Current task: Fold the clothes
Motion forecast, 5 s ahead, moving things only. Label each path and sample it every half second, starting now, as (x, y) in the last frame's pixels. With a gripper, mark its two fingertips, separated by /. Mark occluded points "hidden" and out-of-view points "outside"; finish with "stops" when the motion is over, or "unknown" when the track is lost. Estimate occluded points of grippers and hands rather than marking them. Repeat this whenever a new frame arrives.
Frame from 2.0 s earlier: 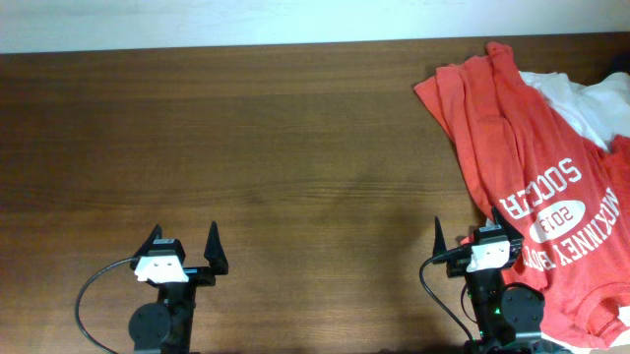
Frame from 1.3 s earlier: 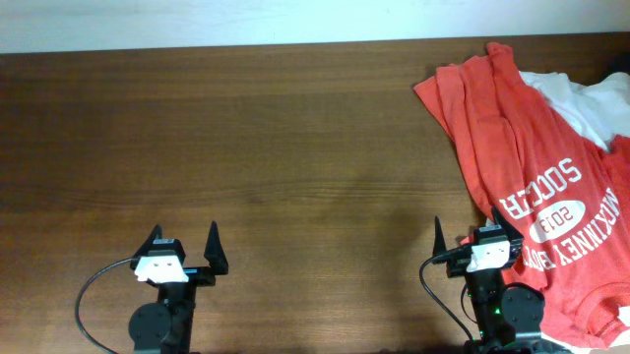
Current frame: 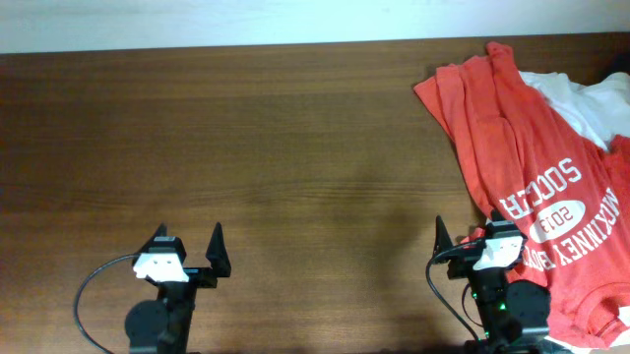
red soccer T-shirt: (549, 197) (549, 197) (549, 197) (528, 188) (507, 179) (443, 192) (435, 197) (420, 195) (284, 187) (251, 185) (251, 185)
robot's left gripper: (165, 229)/(215, 228) (166, 210)/(215, 207) (169, 211)/(218, 209) (169, 211)/(218, 209) (169, 211)/(218, 209) (169, 211)/(218, 208) (257, 223)/(290, 220) (308, 238)/(308, 238) (137, 173)/(175, 150) (223, 255)/(239, 248) (209, 250)/(232, 241)
robot's right gripper: (439, 218)/(490, 212) (431, 208)/(480, 203) (465, 230)/(509, 247) (500, 251)/(501, 251) (424, 207)/(424, 207) (309, 218)/(326, 208) (402, 194)/(448, 196) (415, 202)/(464, 206) (422, 206)/(472, 209) stops

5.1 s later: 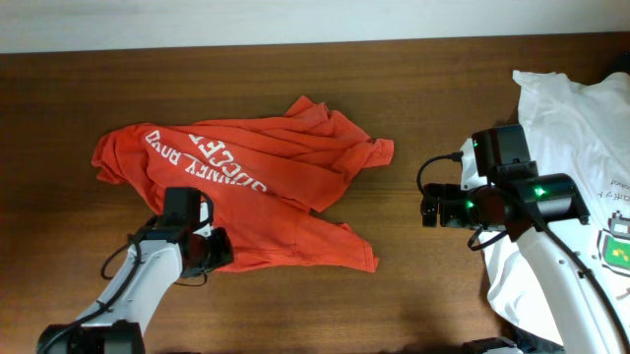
red soccer T-shirt: (251, 185) (240, 192) (236, 193) (236, 190) (233, 175) (229, 179) (231, 178) (245, 172) (276, 160) (307, 147) (291, 162)
robot's left gripper: (213, 254)/(230, 248) (135, 215)/(139, 212) (167, 263)/(199, 241) (194, 274)/(210, 262) (150, 232)/(150, 232) (148, 240)/(148, 240) (147, 236)/(147, 236) (161, 202)/(161, 202) (73, 135)/(73, 135) (50, 107)/(50, 107) (58, 103)/(58, 103)
robot's right gripper: (423, 208)/(473, 211) (424, 209)/(475, 212) (424, 209)/(474, 213) (424, 209)/(474, 213) (404, 196)/(449, 200) (366, 163)/(393, 168) (374, 173)/(383, 175) (425, 151)/(425, 151) (498, 116)/(498, 116) (566, 77)/(566, 77) (540, 79)/(540, 79)

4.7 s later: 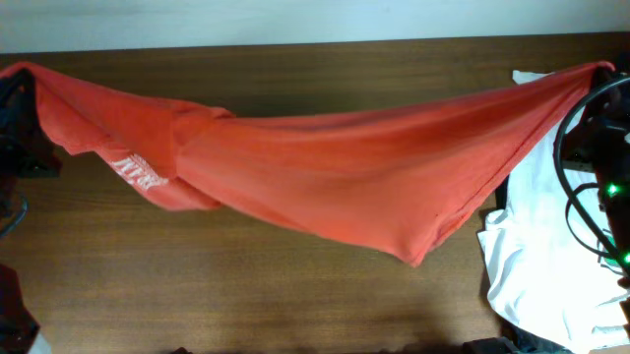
red soccer T-shirt: (317, 160) (274, 163) (293, 29) (306, 140) (311, 167) (314, 174) (311, 177) (307, 177) (306, 177) (306, 177) (285, 150)
robot's left gripper: (37, 103)/(37, 103) (69, 85)/(69, 85) outside (190, 183)/(190, 183) (206, 258)/(206, 258) (186, 251)/(214, 238) (198, 256)/(198, 256) (184, 239)/(184, 239) (184, 239)/(184, 239) (184, 239)/(184, 239) (175, 183)/(175, 183)
robot's right gripper: (595, 72)/(596, 72) (495, 46)/(495, 46) outside (476, 176)/(476, 176) (459, 250)/(459, 250) (490, 245)/(495, 246) (462, 243)/(470, 245) (429, 257)/(444, 264) (432, 263)/(453, 271) (443, 268)/(443, 268) (463, 183)/(463, 184)

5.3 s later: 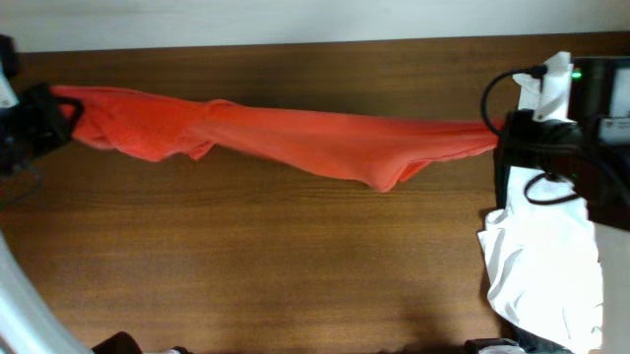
red soccer T-shirt: (274, 136) (270, 172) (286, 186) (287, 187) (287, 187) (287, 187) (286, 160) (285, 135) (285, 131) (285, 127) (280, 12)
robot's left gripper: (83, 120)/(83, 120) (99, 134)/(99, 134) (177, 128)/(177, 128) (178, 132)/(178, 132) (179, 135)/(179, 135) (179, 135)/(179, 135) (160, 119)/(160, 119) (101, 99)/(101, 99) (65, 115)/(65, 115) (93, 24)/(93, 24) outside
robot's right gripper: (508, 127)/(508, 127) (489, 121)/(489, 121) (449, 84)/(471, 85) (396, 167)/(413, 169) (397, 161)/(417, 161) (395, 164)/(408, 165) (444, 113)/(444, 113) (513, 64)/(513, 64) outside (526, 4)/(526, 4) outside

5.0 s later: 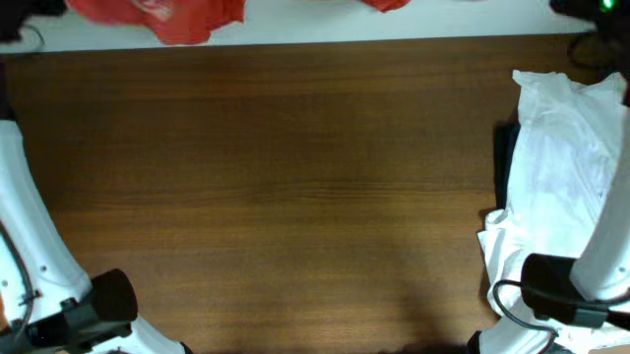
red soccer T-shirt: (276, 2) (318, 125) (311, 160) (309, 166) (310, 162) stops
robot's left gripper: outside (207, 189)/(207, 189) (176, 246)/(176, 246) (165, 218)/(165, 218) (182, 182)/(182, 182) (188, 170)/(191, 169) (202, 158)/(231, 153) (230, 193)/(258, 195) (228, 115)/(250, 117) (174, 174)/(214, 165) (194, 173)/(221, 166)
robot's right gripper: outside (490, 182)/(490, 183) (503, 246)/(503, 246) (493, 201)/(493, 201) (484, 173)/(484, 173) (463, 159)/(465, 159) (455, 183)/(466, 186) (451, 199)/(462, 203) stops

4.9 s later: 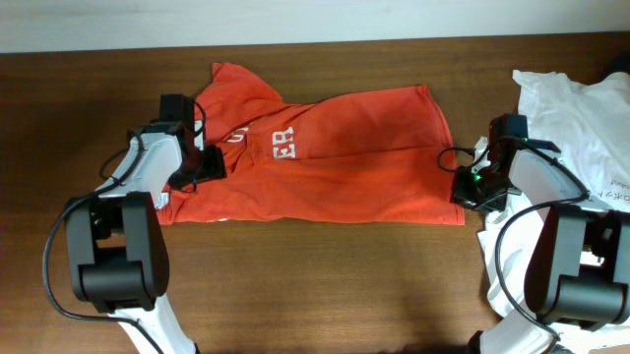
red soccer T-shirt: (308, 160) (308, 160) (308, 160) (308, 160) (301, 165) (301, 166) (301, 166) (305, 187) (306, 195) stops
robot's left gripper: (193, 176)/(220, 169) (211, 152)/(211, 152) (162, 185)/(201, 175) (164, 225)/(197, 212) (173, 222)/(176, 221) (173, 224)/(176, 222) (172, 224)/(176, 223) (165, 243)/(181, 236) (186, 121)/(217, 116) (211, 94)/(233, 92) (228, 83)/(228, 83)
robot's right gripper: (451, 200)/(462, 204) (451, 200)/(462, 204) (449, 203)/(463, 208) (449, 211)/(463, 216) (451, 222)/(462, 226) (450, 207)/(465, 213) (443, 229)/(444, 230) (458, 243)/(480, 252) (448, 203)/(473, 213) (436, 202)/(462, 210) (435, 134)/(461, 139)

